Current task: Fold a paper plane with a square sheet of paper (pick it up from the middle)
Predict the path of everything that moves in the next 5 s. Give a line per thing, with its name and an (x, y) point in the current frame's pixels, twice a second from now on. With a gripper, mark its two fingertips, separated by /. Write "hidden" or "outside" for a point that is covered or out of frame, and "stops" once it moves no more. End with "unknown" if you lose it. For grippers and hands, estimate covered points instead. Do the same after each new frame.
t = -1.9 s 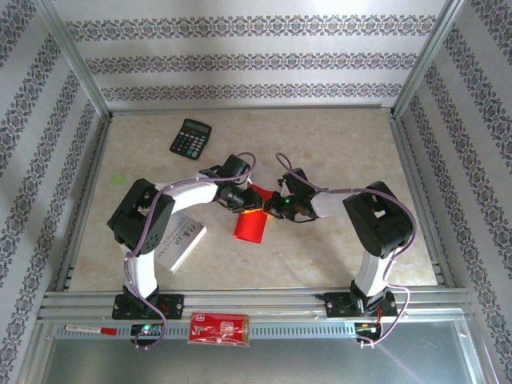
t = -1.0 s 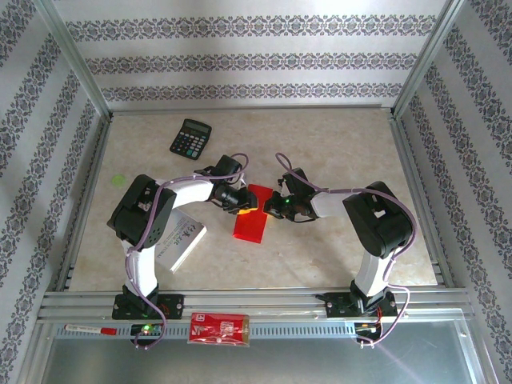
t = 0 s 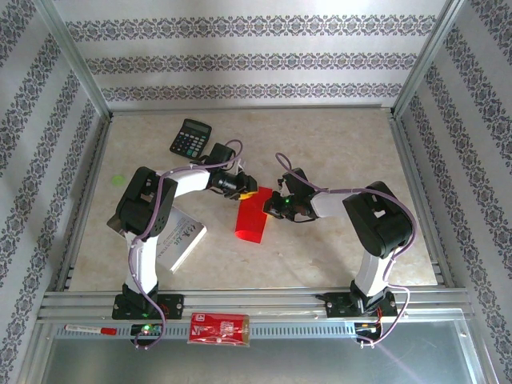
robot's left gripper: (252, 194)/(257, 192) (249, 190)/(254, 187) (249, 204)/(254, 201) (243, 211)/(249, 207) (246, 220)/(252, 217) (244, 223)/(251, 219) (240, 228)/(247, 225) (243, 233)/(250, 228) (233, 233)/(241, 229) (241, 219)/(244, 217) (240, 223)/(240, 223)

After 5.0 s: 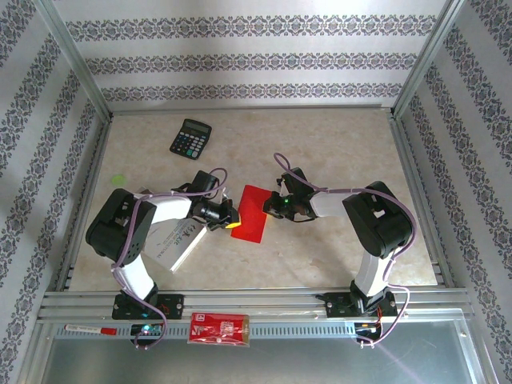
robot's right gripper: (265, 211)/(265, 211) (265, 211)/(265, 211) (266, 212)/(268, 213) (249, 202)/(252, 203) (238, 212)/(240, 212) (237, 209)/(238, 210) (239, 208)/(240, 208) (243, 200)/(244, 200) (245, 197)/(245, 197) (248, 190)/(249, 190) (256, 180)/(256, 181)

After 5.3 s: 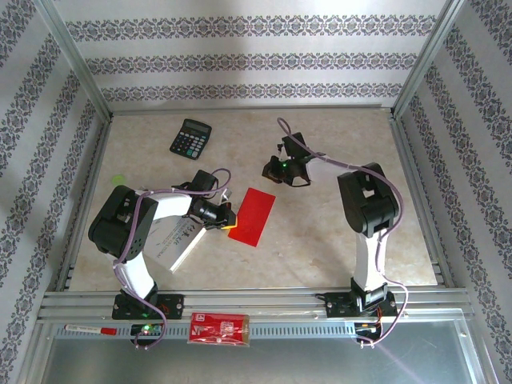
robot's left gripper: (235, 228)/(235, 228) (235, 227)/(235, 227) (236, 227)/(236, 227) (236, 220)/(237, 219) (244, 210)/(244, 210) (243, 212)/(243, 212) (239, 221)/(239, 221) (236, 229)/(236, 229) (233, 236)/(233, 236) (227, 246)/(227, 245) (229, 226)/(234, 223)
robot's right gripper: (264, 175)/(264, 176) (244, 196)/(245, 196) (244, 199)/(244, 199) (244, 200)/(244, 200) (244, 200)/(244, 200) (244, 200)/(244, 200) (244, 200)/(244, 200) (244, 200)/(244, 200) (244, 200)/(244, 200) (244, 200)/(244, 200) (248, 202)/(250, 202)

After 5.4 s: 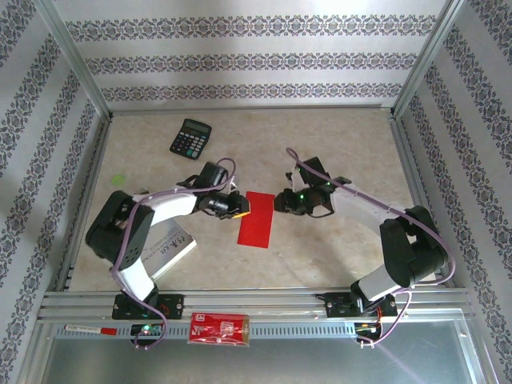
robot's left gripper: (247, 213)/(250, 212) (244, 212)/(245, 212) (247, 213)/(250, 212) (249, 219)/(249, 219) (249, 219)/(249, 219) (249, 219)/(249, 219) (249, 219)/(249, 219) (250, 216)/(251, 215) (250, 201)/(250, 201) (247, 206)/(247, 206) (247, 206)/(247, 206)
robot's right gripper: (275, 208)/(281, 209) (270, 222)/(277, 223) (265, 237)/(273, 238) (263, 242)/(269, 243) (262, 243)/(268, 245) (260, 241)/(266, 243) stops

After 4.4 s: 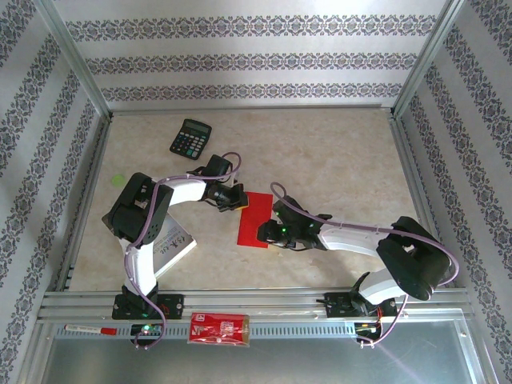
robot's left gripper: (247, 206)/(247, 206) (247, 206)/(247, 206) (247, 206)/(247, 206) (247, 206)/(247, 206) (247, 206)/(247, 206) (247, 206)/(247, 206) (245, 206)/(250, 204) (250, 224)/(264, 234) (261, 228)/(272, 241) (266, 233)/(266, 233) (265, 233)/(265, 233)
robot's right gripper: (259, 237)/(268, 239) (258, 239)/(266, 241) (254, 235)/(263, 238) (252, 231)/(261, 234) (253, 222)/(264, 225) (258, 215)/(263, 217) (264, 214)/(264, 214) (267, 212)/(267, 212) (266, 213)/(266, 213) (266, 213)/(266, 213) (273, 200)/(279, 205)

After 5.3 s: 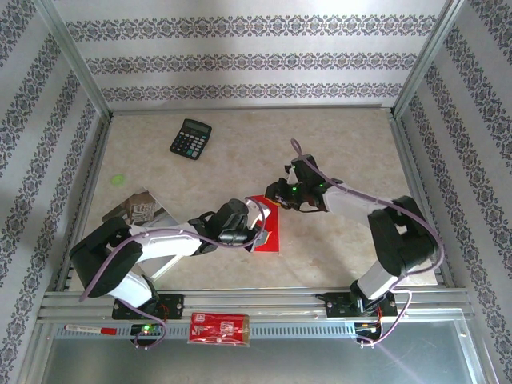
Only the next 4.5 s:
robot's left gripper: (268, 235)/(268, 235) (266, 234)/(266, 234) (262, 225)/(262, 225) (261, 224)/(261, 224) (261, 227)/(261, 227) (258, 227)/(258, 227) stops
robot's right gripper: (266, 197)/(270, 199) (264, 205)/(268, 206) stops

